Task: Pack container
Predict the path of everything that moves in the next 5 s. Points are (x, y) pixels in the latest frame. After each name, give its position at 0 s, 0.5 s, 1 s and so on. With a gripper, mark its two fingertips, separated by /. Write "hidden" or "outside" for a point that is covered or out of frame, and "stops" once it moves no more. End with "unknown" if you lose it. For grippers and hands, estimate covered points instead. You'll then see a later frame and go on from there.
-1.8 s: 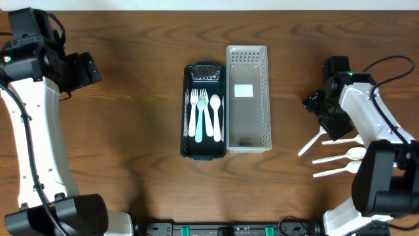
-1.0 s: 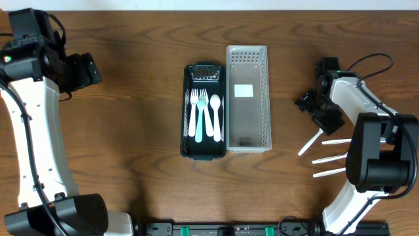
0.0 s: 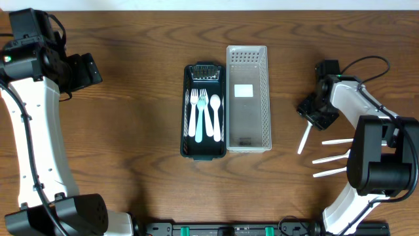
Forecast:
white plastic spoon: (306, 134) (308, 127) (306, 125) (271, 96) (249, 101) (245, 107) stops
robot's right gripper: (305, 119)/(313, 127) (308, 123)/(309, 124) (307, 120)/(308, 120) (265, 80)/(266, 80) (245, 98)/(246, 98) (243, 99)/(254, 99) (348, 65)/(377, 93) (359, 107)/(376, 136) (342, 120)/(357, 148) (339, 120)/(353, 146) (339, 125)/(354, 151)

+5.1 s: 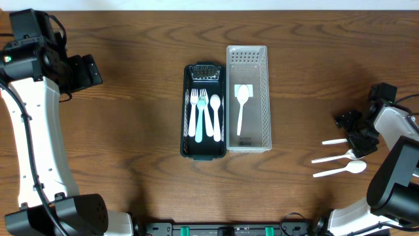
robot's right gripper: (341, 127)/(355, 151) (346, 129)/(356, 147) (343, 116)/(356, 137) (341, 133)/(356, 154) (343, 127)/(359, 149) (335, 120)/(354, 141) (335, 122)/(355, 146) (340, 118)/(360, 142) (342, 117)/(362, 141) (343, 123)/(358, 141) (350, 131)/(350, 132)

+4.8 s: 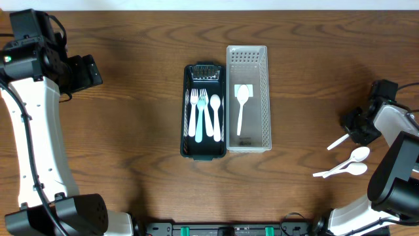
white plastic spoon: (350, 134) (346, 134) (297, 85) (282, 94) (267, 103) (257, 108) stops
robot's right gripper: (348, 129)/(353, 135) (346, 132)/(346, 132) (298, 77)/(298, 78) (257, 96)/(257, 96) (247, 99)/(261, 100) (295, 63)/(313, 70) (343, 102)/(360, 122) (338, 130)/(353, 150) (333, 139)/(350, 158) (335, 145)/(352, 165) (336, 142)/(353, 161)

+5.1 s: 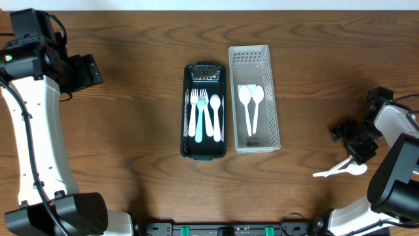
white plastic spoon: (347, 160) (345, 150) (343, 146) (329, 136) (279, 91) (257, 112) (255, 118) stops
robot's right gripper: (336, 140)/(353, 160) (339, 137)/(350, 151) (345, 144)/(347, 146) (331, 131)/(332, 132) (273, 85)/(274, 85) (255, 108)/(258, 108) (252, 97)/(258, 97) (345, 73)/(372, 100) (346, 120)/(358, 152) (334, 131)/(346, 160) (337, 148)/(350, 177)

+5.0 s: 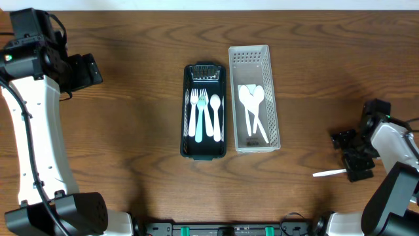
white plastic spoon: (342, 170) (341, 168) (341, 166) (333, 147) (323, 124) (314, 101) (286, 109) (258, 117) (251, 119) stops
robot's right gripper: (338, 149)/(351, 178) (341, 145)/(351, 174) (343, 154)/(349, 168) (345, 161)/(345, 162) (341, 163)/(342, 163) (309, 93)/(309, 93) (262, 100)/(262, 100) (251, 112)/(259, 111) (274, 70)/(282, 70) (297, 96)/(297, 96) (278, 104)/(278, 104)

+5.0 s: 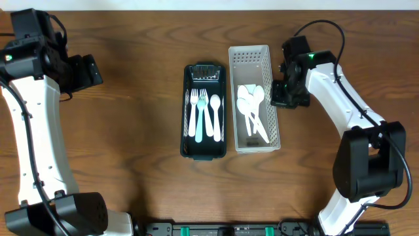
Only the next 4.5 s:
white plastic spoon: (246, 109) (238, 109) stops
robot's left gripper: (57, 89)/(94, 77) (57, 89)/(94, 77) (59, 40)/(100, 35) (85, 51)/(124, 50) (95, 106)/(136, 107) (94, 126)/(134, 126) stops
robot's right gripper: (278, 104)/(278, 104) (267, 102)/(268, 102) (288, 58)/(309, 60) (327, 39)/(366, 44) (320, 114)/(358, 124) (323, 125)/(360, 137) (324, 126)/(361, 139) (338, 145)/(375, 157) (312, 129)/(349, 132) (303, 131)/(340, 129)

